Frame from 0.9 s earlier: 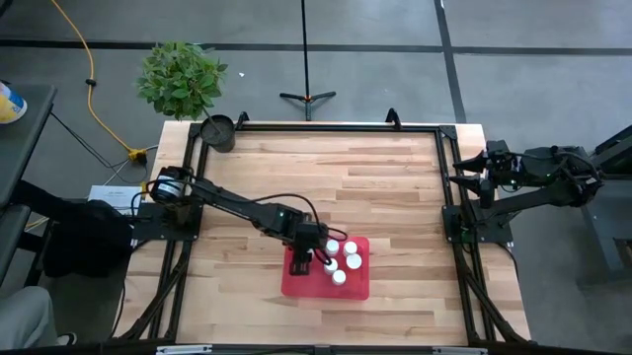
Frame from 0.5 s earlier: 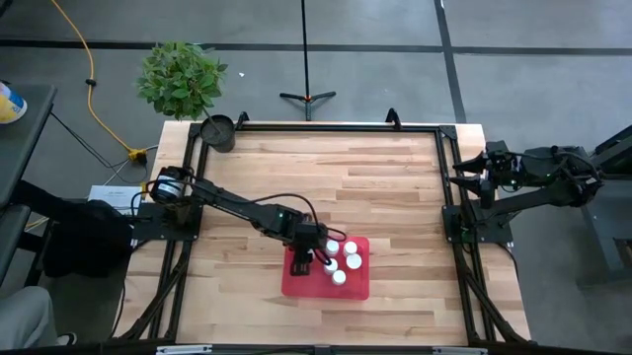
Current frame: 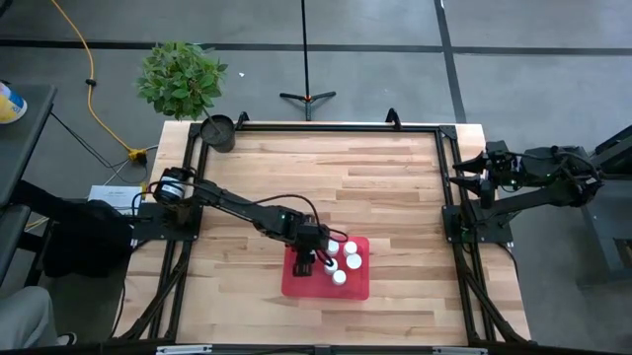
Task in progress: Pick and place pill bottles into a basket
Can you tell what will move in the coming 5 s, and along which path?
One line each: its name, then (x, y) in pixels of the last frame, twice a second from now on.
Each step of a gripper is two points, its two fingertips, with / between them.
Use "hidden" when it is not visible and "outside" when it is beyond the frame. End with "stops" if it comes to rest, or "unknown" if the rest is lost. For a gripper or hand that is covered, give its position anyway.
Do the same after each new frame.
robot's left gripper: (315, 248)/(314, 262) (313, 247)/(312, 264) (323, 238)/(320, 262) (339, 203)/(340, 229) (310, 153)/(318, 178) (278, 154)/(283, 181) (242, 165)/(242, 187) (234, 162)/(237, 183) (243, 170)/(246, 190) (246, 171)/(249, 191) (250, 176)/(252, 195)
robot's right gripper: (448, 180)/(451, 168) (448, 180)/(451, 169) (448, 183)/(450, 171) (449, 184)/(450, 172) (449, 186)/(451, 173) (450, 184)/(449, 169) (474, 200)/(467, 182) (443, 209)/(437, 190) (424, 212)/(419, 194) (408, 209)/(405, 193) (408, 211)/(404, 195)

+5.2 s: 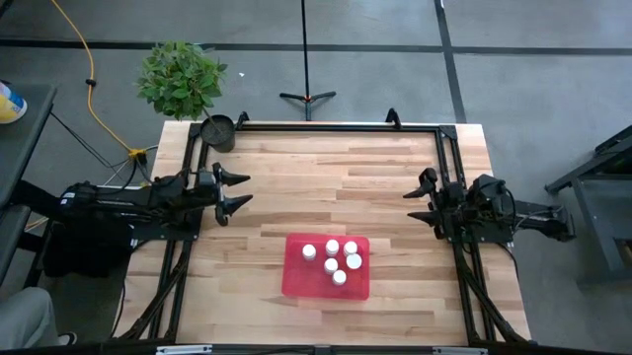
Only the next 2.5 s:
robot's left gripper: (250, 177)/(252, 197) (256, 192)/(255, 211) stops
robot's right gripper: (408, 213)/(403, 197) (411, 220)/(404, 204) (408, 226)/(402, 211) (401, 218)/(397, 203) stops

